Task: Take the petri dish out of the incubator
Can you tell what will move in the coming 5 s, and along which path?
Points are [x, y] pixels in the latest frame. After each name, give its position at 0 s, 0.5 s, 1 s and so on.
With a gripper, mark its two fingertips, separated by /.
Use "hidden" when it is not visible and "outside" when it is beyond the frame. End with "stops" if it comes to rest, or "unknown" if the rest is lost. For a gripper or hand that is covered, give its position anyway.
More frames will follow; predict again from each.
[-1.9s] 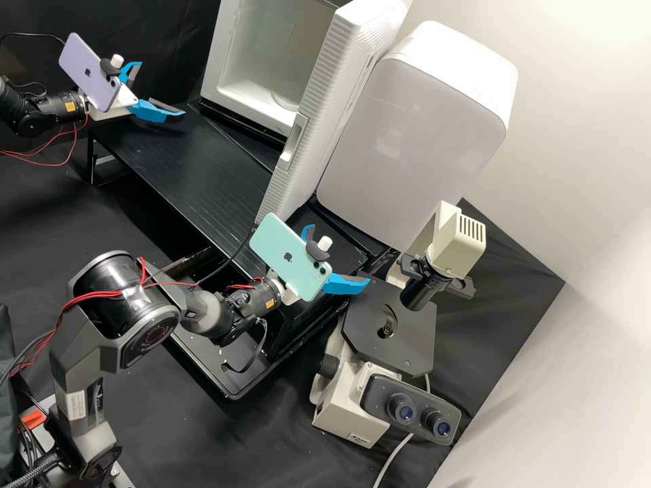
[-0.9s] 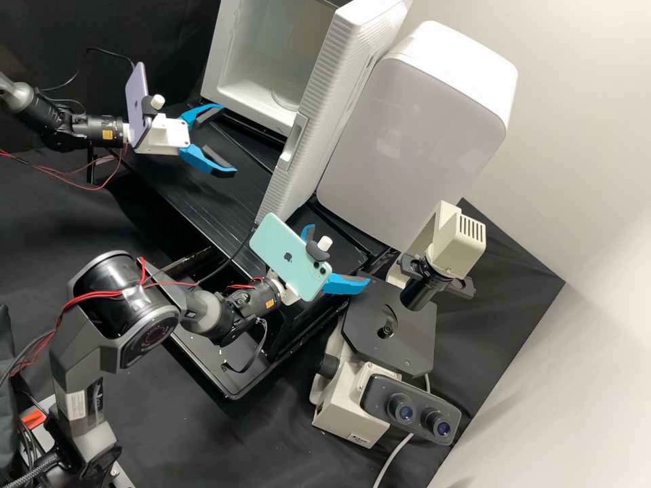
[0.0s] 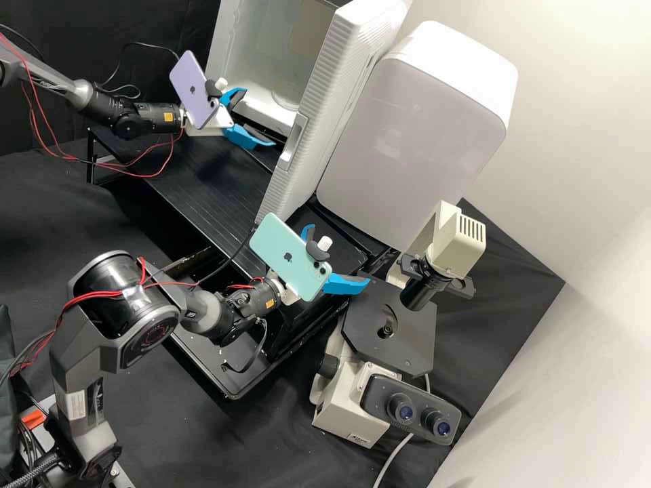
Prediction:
robot's left gripper: [271, 146]/[240, 95] [293, 126]/[256, 80] [300, 121]/[258, 79] [304, 119]/[259, 80] [311, 114]/[265, 78] [315, 109]/[269, 74] [302, 100]/[281, 84] [299, 105]/[278, 89] stops

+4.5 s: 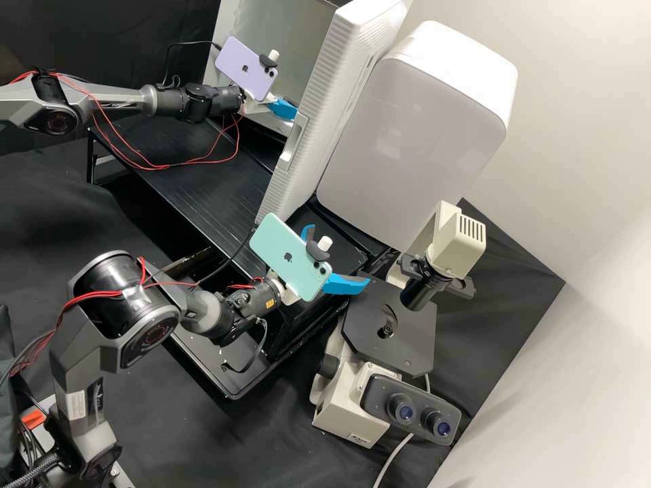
clear petri dish: [292, 95] [292, 95] [292, 95] [291, 94] [291, 87] [291, 74] [288, 79] [282, 84] [269, 102] [263, 105] [263, 91]
robot's left gripper: [299, 105]/[278, 89] [299, 105]/[278, 89] [299, 104]/[278, 88] [299, 104]/[278, 88] [298, 101]/[277, 85] [300, 83]/[278, 68] [297, 89]/[276, 72] [293, 90]/[272, 71] [280, 115]/[261, 95] [271, 117]/[253, 97] [273, 99]/[253, 82]

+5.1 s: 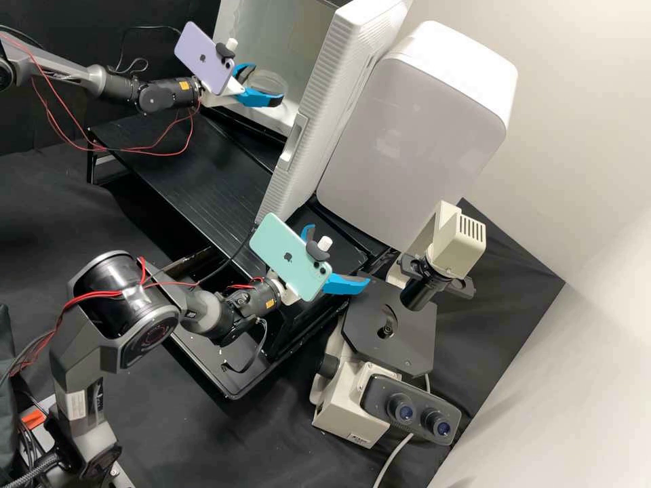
clear petri dish: [264, 85] [270, 66] [270, 79] [268, 88] [259, 103] [240, 123] [218, 149] [212, 171] stops
robot's left gripper: [275, 92]/[255, 74] [280, 73]/[258, 56] [281, 87]/[259, 70] [280, 93]/[260, 75] [269, 119]/[252, 98] [245, 134]/[230, 113] [222, 163]/[211, 139] [213, 183]/[206, 158] [211, 193]/[197, 149] [210, 200]/[196, 140] [210, 190]/[195, 126]

